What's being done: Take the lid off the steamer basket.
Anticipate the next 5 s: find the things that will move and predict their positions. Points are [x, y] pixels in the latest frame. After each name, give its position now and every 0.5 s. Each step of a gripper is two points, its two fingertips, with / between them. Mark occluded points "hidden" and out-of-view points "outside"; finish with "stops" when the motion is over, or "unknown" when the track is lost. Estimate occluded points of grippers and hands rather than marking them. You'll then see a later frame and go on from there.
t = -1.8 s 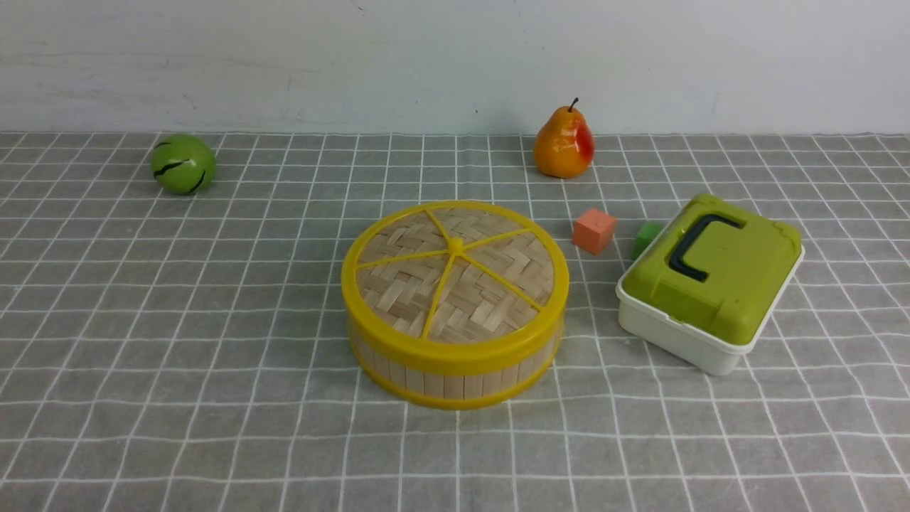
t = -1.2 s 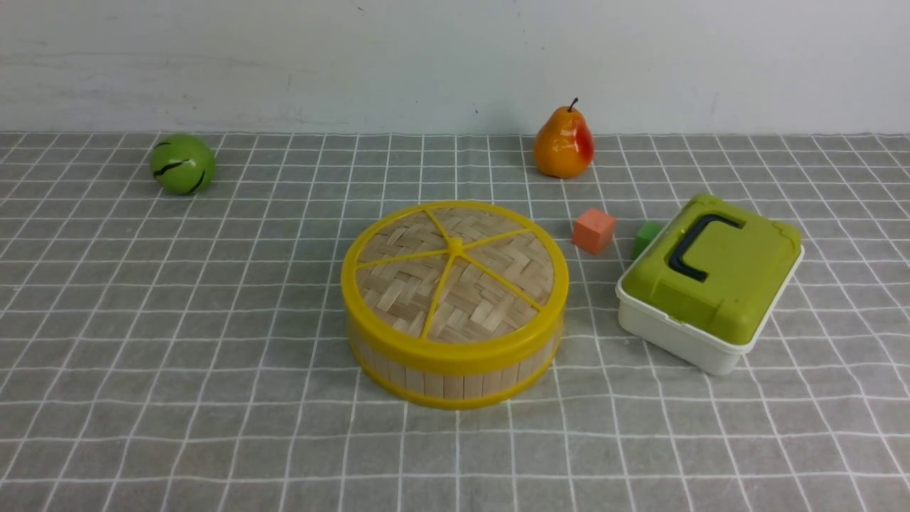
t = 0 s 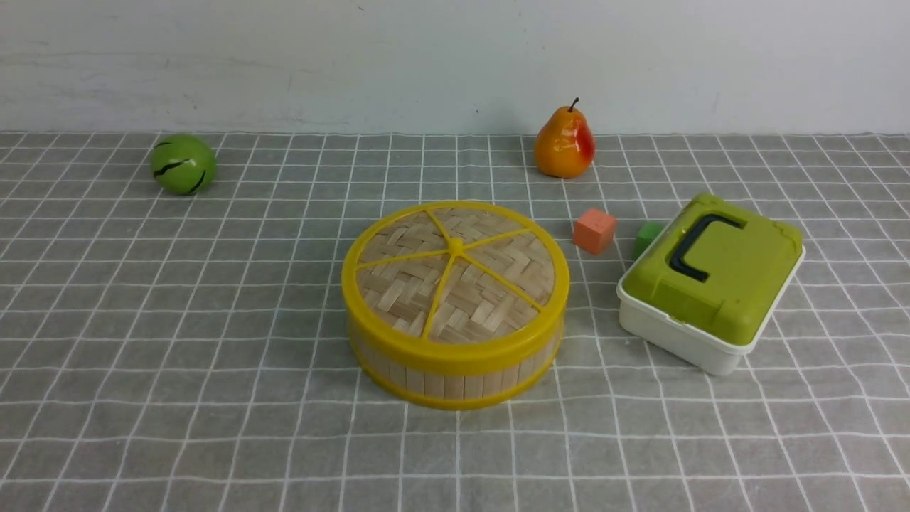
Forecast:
yellow-rimmed woven bamboo lid: [455, 286] [455, 286] [455, 286] [455, 286] [455, 286] [455, 286] [443, 256] [339, 177] [171, 172] [199, 290] [205, 310]
robot's left gripper: outside [173, 141]/[173, 141] [426, 205]/[426, 205] [444, 203]/[487, 210] [447, 237]/[478, 250] [449, 248]/[461, 253] [445, 229]/[457, 234] [350, 111]/[364, 118] [143, 99]/[160, 100] [183, 258]/[197, 257] [198, 298]/[214, 296]

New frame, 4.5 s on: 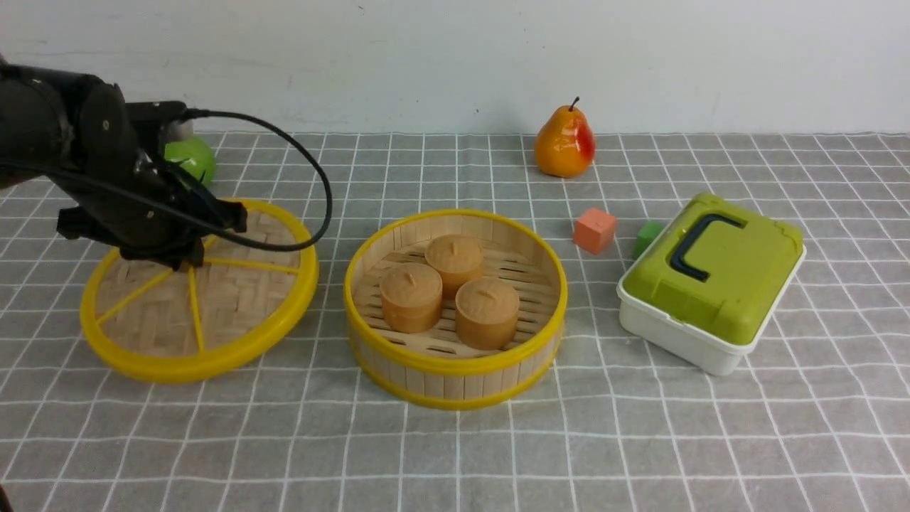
yellow-rimmed woven bamboo lid: [199, 290] [205, 310] [209, 326] stops
robot's left gripper: [183, 258]/[197, 257] [198, 298]/[214, 296] [115, 61]/[156, 51] [27, 303]/[27, 303] [56, 455]/[56, 455] outside outside stops

